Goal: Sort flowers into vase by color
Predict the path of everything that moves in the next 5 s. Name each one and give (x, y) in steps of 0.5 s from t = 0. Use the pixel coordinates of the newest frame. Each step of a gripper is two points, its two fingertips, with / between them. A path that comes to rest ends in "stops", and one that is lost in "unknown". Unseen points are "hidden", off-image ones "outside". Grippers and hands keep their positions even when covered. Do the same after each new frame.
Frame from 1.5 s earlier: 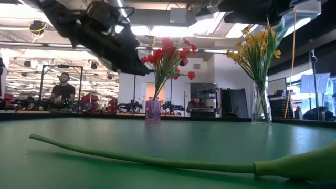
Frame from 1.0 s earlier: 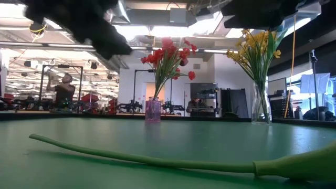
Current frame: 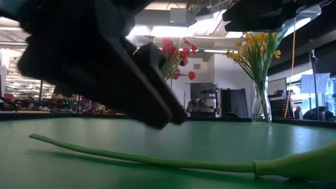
dark red tulip with green stem: (257, 166) (253, 157) (249, 148) (200, 112) (177, 48) (165, 27) (146, 15) (126, 3) (124, 2) (150, 4) (152, 4)
robot's left gripper: (184, 119)/(167, 123) (136, 162)/(111, 177) (133, 168)/(132, 168) (131, 106)/(131, 106) (138, 49)/(138, 49) (132, 28)/(132, 28) (146, 1)/(146, 1) outside outside outside outside
robot's right gripper: (223, 19)/(226, 30) (222, 18)/(226, 30) (222, 18)/(226, 30) (221, 15)/(225, 27) outside outside outside/(221, 8) outside outside outside outside

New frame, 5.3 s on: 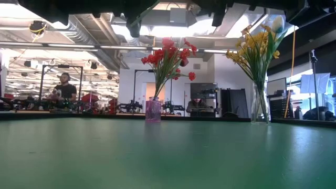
dark red tulip with green stem: (154, 4) (157, 4) (168, 5) (180, 6) (183, 9) (185, 11) (185, 11) (186, 12) (186, 13) (187, 14) (189, 16)
robot's left gripper: outside outside (169, 1)/(169, 1) (169, 12)/(168, 1) (185, 10)/outside (185, 15)/(187, 5) (186, 13)/(186, 13) (184, 18)/(184, 18) (185, 25)/(185, 23) (190, 25)/(191, 21) (189, 27)/(189, 27)
robot's right gripper: outside outside outside outside (181, 4)/(181, 4) (181, 7)/(181, 8) (181, 6)/(181, 6) (180, 9)/(180, 9) (180, 8)/(181, 9) (181, 15)/(181, 16) (181, 16)/(181, 16)

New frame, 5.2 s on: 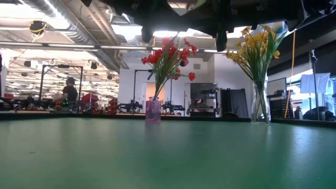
dark red tulip with green stem: (189, 17) (193, 15) (202, 12) (205, 124) (207, 126) (207, 126) (212, 125) (208, 102) (197, 51) (194, 27) (193, 22)
robot's left gripper: (188, 31)/(188, 31) (187, 32)/(187, 32) (181, 26)/(181, 26) (171, 38)/(171, 38) (168, 34)/(168, 34) (172, 3)/(172, 3) (168, 12)/(168, 12) outside outside outside outside
robot's right gripper: (181, 17)/(181, 17) outside/(181, 17) outside/(192, 11) (203, 29)/(203, 46) (221, 105)/(220, 108) (219, 130)/(218, 129) (220, 132)/(220, 131) (214, 114)/(215, 115) (200, 52)/(200, 52) (193, 25)/(193, 25) (193, 25)/(193, 25)

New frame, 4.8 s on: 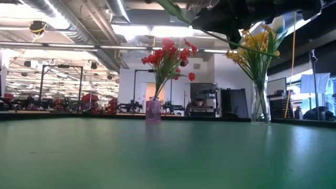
dark red tulip with green stem: (193, 26) (193, 17) (192, 11) (192, 9) (192, 9) (192, 10) (190, 11) (176, 26) (157, 38) (142, 43) (141, 37)
robot's left gripper: outside outside (151, 4)/outside (186, 4)/outside (186, 7)/outside (186, 5)/outside (187, 1)/(187, 0) (182, 25)/(182, 24) (151, 36)/(151, 36) (143, 45)/(143, 45) (143, 36)/(143, 36)
robot's right gripper: (193, 25)/(193, 25) (191, 14)/(191, 14) (191, 7)/(191, 7) (191, 6)/(191, 6) (191, 6)/(191, 6) (190, 7)/(190, 7) (190, 7)/(190, 8) (193, 13)/(194, 26) (199, 21)/(201, 35) (201, 34)/(205, 45) (198, 49)/(203, 58)

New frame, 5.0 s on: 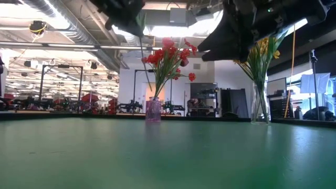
dark red tulip with green stem: (141, 37) (142, 44) (145, 41) (148, 45) (150, 54) (151, 54) (153, 54) (151, 56) (149, 57) (148, 54) (151, 55)
robot's left gripper: (143, 36)/(143, 36) (144, 44)/(144, 44) (146, 39)/(146, 39) (149, 43)/(149, 43) (151, 52)/(151, 52) (152, 52)/(153, 52) (153, 52)/(154, 52) (152, 50)/(157, 48) (147, 44)/(151, 41) (144, 24)/(147, 19) (152, 32)/(156, 28)
robot's right gripper: (198, 49)/(203, 58) (195, 55)/(200, 63) (196, 55)/(201, 64) (195, 58)/(200, 67) (195, 66)/(201, 73) stops

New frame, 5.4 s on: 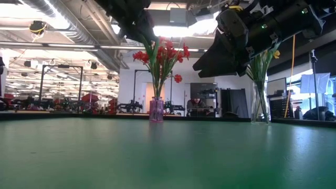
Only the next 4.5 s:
dark red tulip with green stem: (153, 60) (149, 60) (142, 62) (146, 62) (155, 61) (152, 61) stops
robot's left gripper: (151, 44)/(156, 40) (145, 37)/(150, 33) (145, 34)/(150, 31) (148, 16)/(153, 11) outside outside outside (106, 2)/outside outside (93, 14)/(93, 14)
robot's right gripper: (194, 68)/(199, 75) (194, 68)/(199, 75) (195, 71)/(201, 79) (194, 71)/(200, 79) (192, 65)/(197, 73) (203, 26)/(205, 36) (238, 5)/(236, 18) outside outside/(272, 4) (278, 13)/(277, 14)

